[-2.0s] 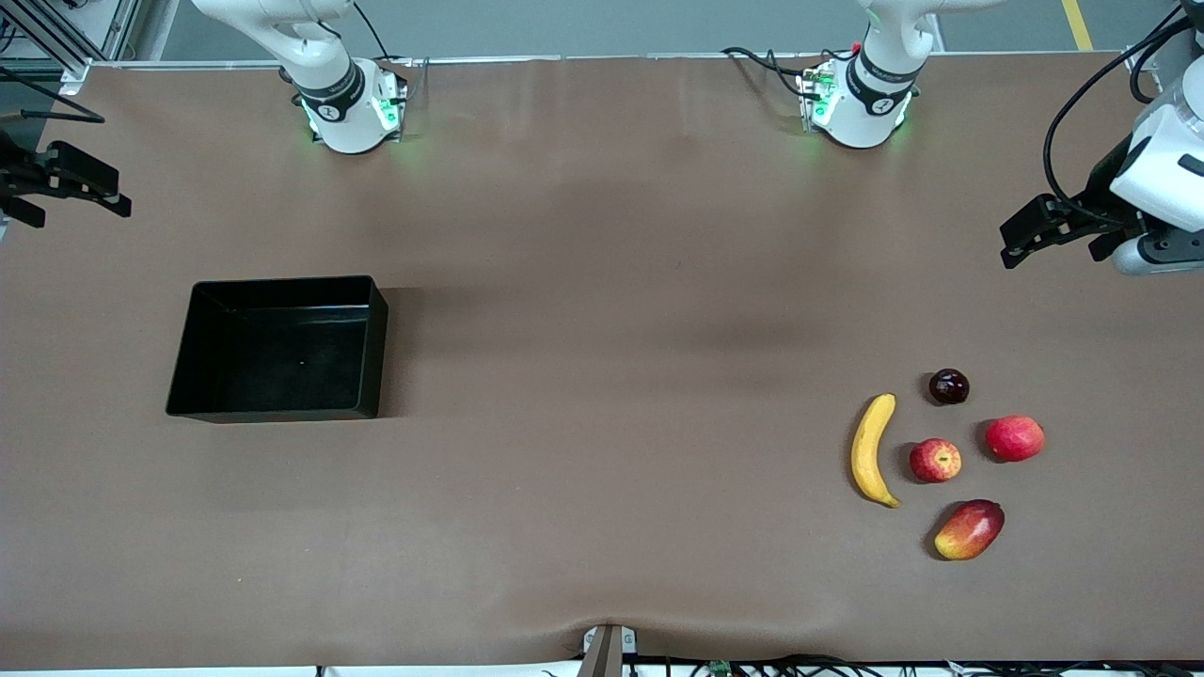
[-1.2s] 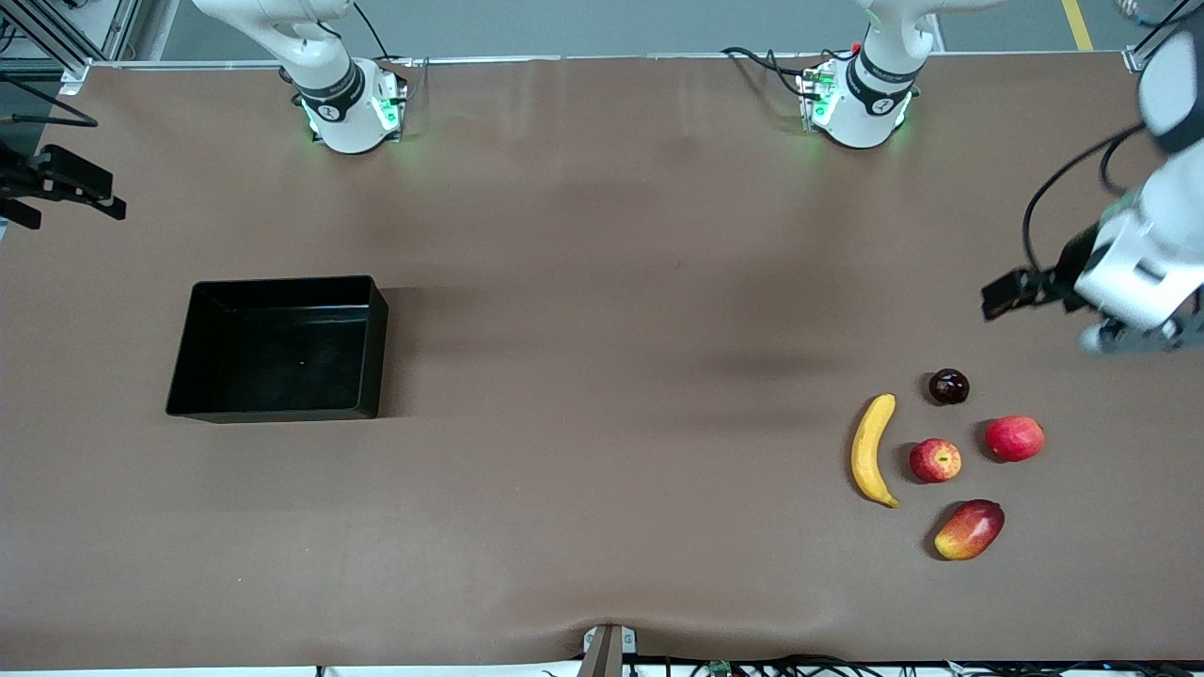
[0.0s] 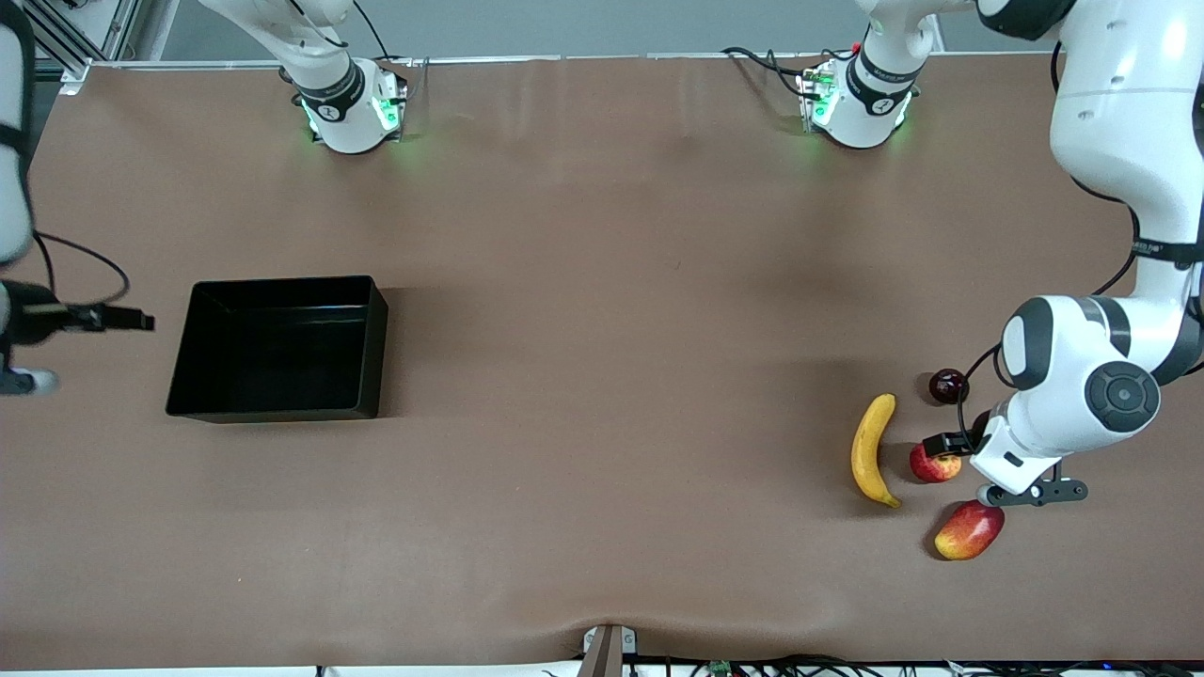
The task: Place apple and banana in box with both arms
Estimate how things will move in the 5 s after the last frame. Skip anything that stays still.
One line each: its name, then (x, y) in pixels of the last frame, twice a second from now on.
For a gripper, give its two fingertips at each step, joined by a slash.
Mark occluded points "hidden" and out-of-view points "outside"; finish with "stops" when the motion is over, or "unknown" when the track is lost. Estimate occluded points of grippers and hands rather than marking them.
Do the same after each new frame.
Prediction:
black box: (280, 350) (280, 350) (280, 350) (285, 339) (296, 326) (405, 331) (538, 339) (627, 356) (660, 367) stops
red-yellow apple: (935, 461) (935, 461) (935, 461) (934, 461) (928, 431) (924, 384) (904, 364) (882, 357) (866, 348) (833, 342) (799, 341)
robot's left gripper: (933, 453)/(989, 448) (930, 462)/(982, 456) (913, 466)/(964, 461) (917, 472)/(953, 469) (908, 434)/(949, 431) (902, 381)/(946, 377) (876, 367)/(920, 361) (861, 360)/(905, 353) (849, 355)/(892, 348) (820, 348)/(863, 341) (795, 348)/(836, 339)
robot's right gripper: (92, 325)/(150, 325) (127, 353)/(176, 349) (180, 348)/(209, 344) (206, 339)/(207, 339) (214, 333)/(215, 333) (307, 339)/(309, 339) (457, 330)/(459, 330) (542, 343)/(544, 343) (570, 354)/(574, 354) (526, 366)/(563, 369) (386, 388)/(439, 396)

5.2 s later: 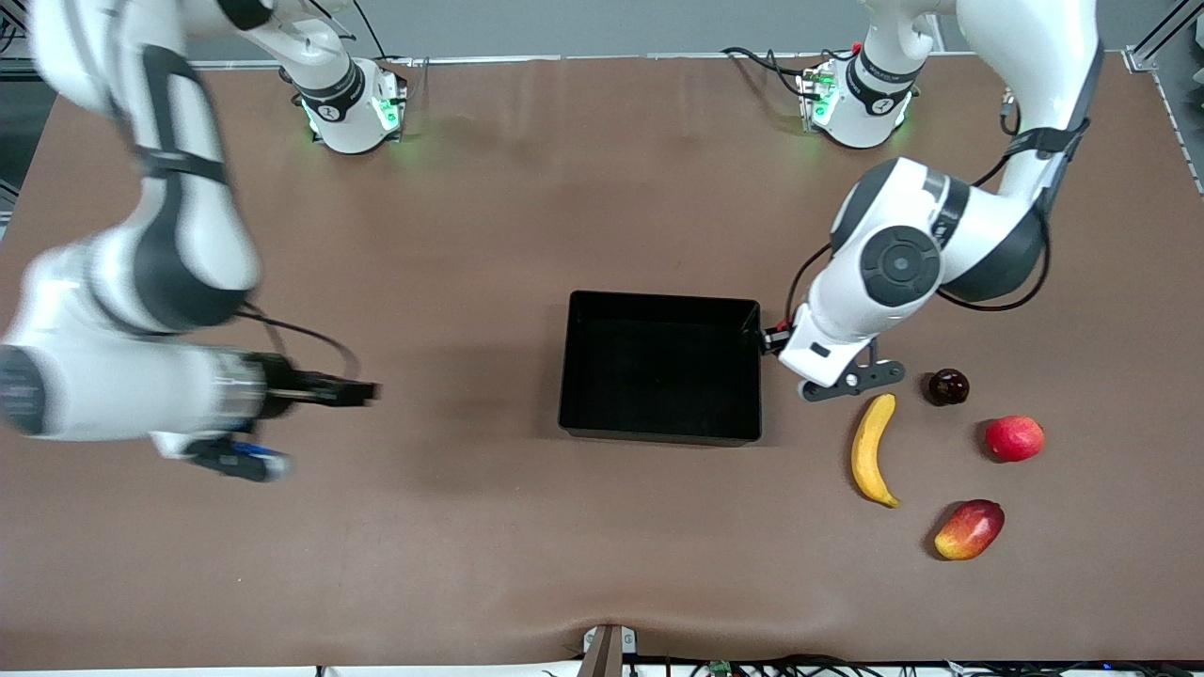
red-yellow apple: (788, 340) (752, 343) (713, 350) hidden hidden hidden (694, 350) stops
robot's left gripper: (776, 348)/(817, 338) (740, 357)/(778, 346) (692, 362)/(728, 351) (686, 369)/(720, 361) (676, 358)/(709, 349) (672, 359)/(716, 347) (692, 379)/(745, 364) (820, 414)/(880, 415) (839, 443)/(893, 451) (839, 447)/(877, 455) (855, 453)/(874, 457)
robot's right gripper: (327, 380)/(380, 391) (150, 311)/(218, 323) (80, 201)/(153, 207) (59, 208)/(142, 212) (40, 222)/(121, 216) stops

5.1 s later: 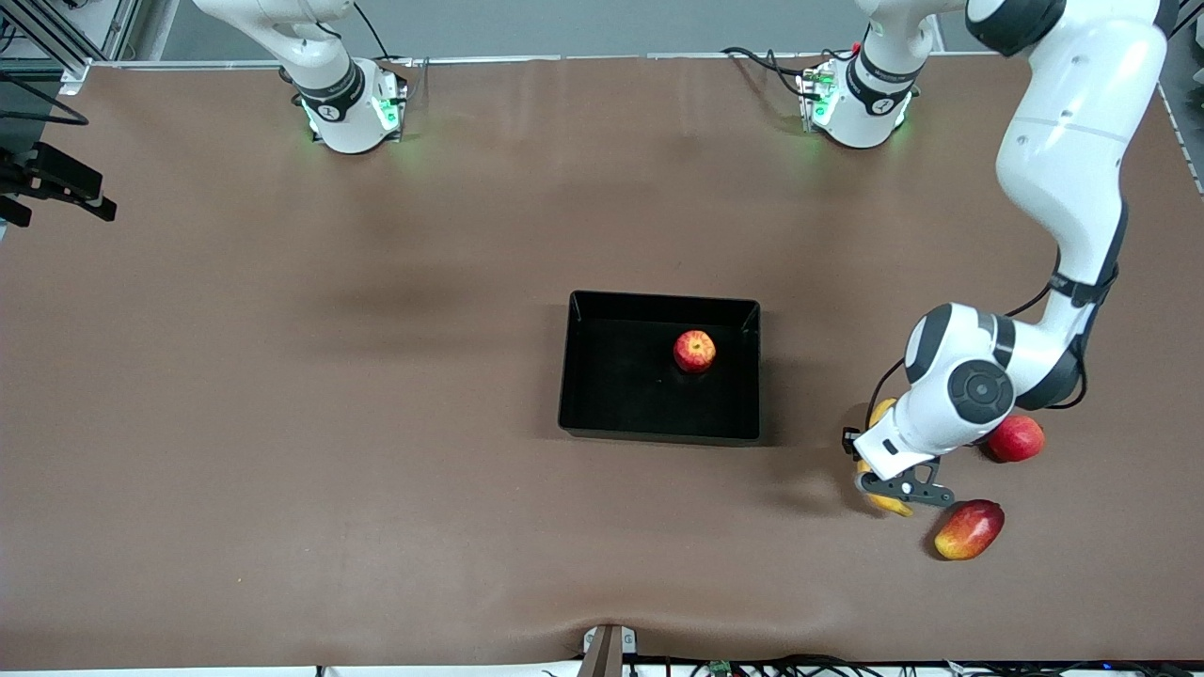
yellow banana: (879, 457) (816, 439) (696, 382) (649, 369) (626, 369) stops
robot's left gripper: (857, 456)/(877, 460) (801, 430)/(823, 436) (671, 372)/(692, 377) (612, 359)/(631, 364) (608, 363)/(626, 368) (603, 369)/(621, 374) (598, 378)/(632, 387) (678, 390)/(740, 392) (834, 371)/(906, 358) (962, 325)/(1038, 311) (981, 277)/(1061, 264)

